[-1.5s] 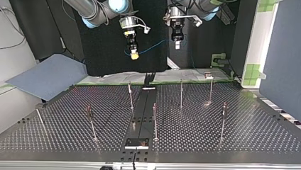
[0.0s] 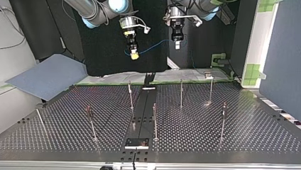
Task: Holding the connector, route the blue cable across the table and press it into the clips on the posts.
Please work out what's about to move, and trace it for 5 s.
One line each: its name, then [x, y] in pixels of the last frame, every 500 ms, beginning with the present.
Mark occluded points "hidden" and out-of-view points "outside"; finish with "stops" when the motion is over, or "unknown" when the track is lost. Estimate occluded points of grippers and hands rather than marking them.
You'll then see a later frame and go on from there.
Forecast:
blue cable with connector: [168, 41] [168, 41] [168, 41] [168, 41] [169, 40] [169, 43] [169, 40] [171, 44] [172, 47] [175, 52] [176, 55]
robot's left gripper: [177, 48] [177, 48] [177, 48] [177, 48] [177, 48] [177, 50] [178, 47] [180, 48] [188, 54] [194, 56] [190, 58]
robot's right gripper: [135, 56] [135, 56] [135, 56] [136, 56] [137, 50] [137, 49] [137, 49] [137, 55] [143, 66] [148, 74] [150, 73]

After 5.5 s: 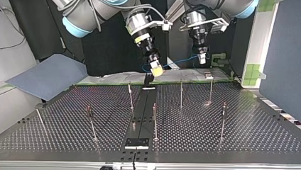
blue cable with connector: [183, 61] [190, 67] [196, 74] [202, 81] [207, 88] [209, 95] [211, 99] [211, 103] [209, 104] stops
robot's left gripper: [203, 63] [217, 73] [227, 82] [233, 88] [240, 95] [245, 105] [249, 112] [249, 120] [243, 123] [242, 123] [245, 119]
robot's right gripper: [159, 71] [164, 77] [169, 85] [180, 88] [183, 96] [184, 100] [182, 106] [181, 109] [175, 113] [166, 115] [170, 115]

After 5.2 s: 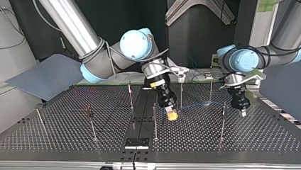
blue cable with connector: [209, 102] [207, 101] [205, 101] [203, 101] [202, 101] [202, 102] [201, 102] [201, 101] [199, 96] [197, 88] [195, 82]
robot's left gripper: [245, 116] [241, 106] [236, 101] [226, 94] [217, 95] [214, 102] [208, 110] [208, 110] [208, 100] [203, 89] [199, 84]
robot's right gripper: [173, 113] [175, 108] [173, 106] [171, 107] [170, 107] [169, 108] [169, 108] [167, 109] [163, 105] [161, 94] [158, 84]

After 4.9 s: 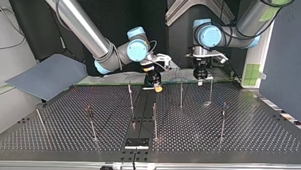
blue cable with connector: [195, 82] [194, 80] [193, 83] [192, 84] [192, 83] [194, 82] [194, 81] [191, 84] [189, 88] [189, 89] [190, 86]
robot's left gripper: [200, 84] [194, 82] [193, 86] [193, 88] [193, 86] [195, 84] [195, 82] [192, 86] [192, 93] [193, 96] [195, 90]
robot's right gripper: [159, 86] [157, 82] [154, 86] [151, 87] [152, 87] [154, 82] [153, 82] [149, 84] [144, 87] stops

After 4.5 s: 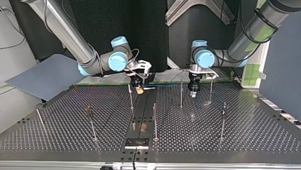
blue cable with connector: [189, 89] [190, 86] [190, 84] [190, 82] [190, 80] [190, 80] [190, 80] [190, 81] [190, 83] [190, 82] [188, 81]
robot's left gripper: [193, 96] [195, 90] [193, 83] [187, 77] [179, 72] [171, 78] [168, 82] [166, 86] [167, 88] [166, 88] [168, 85]

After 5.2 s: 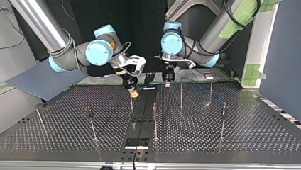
blue cable with connector: [187, 81] [185, 84] [184, 91] [183, 94] [182, 98] [180, 102] [179, 103] [178, 101] [176, 97] [175, 94] [173, 93]
robot's left gripper: [168, 86] [170, 94] [174, 105] [172, 108] [172, 116] [173, 128] [175, 125] [174, 117] [170, 106] [165, 97] [149, 95]
robot's right gripper: [136, 91] [131, 96] [125, 100] [125, 103] [123, 109] [119, 116] [117, 117] [114, 117] [112, 117] [110, 118] [108, 117]

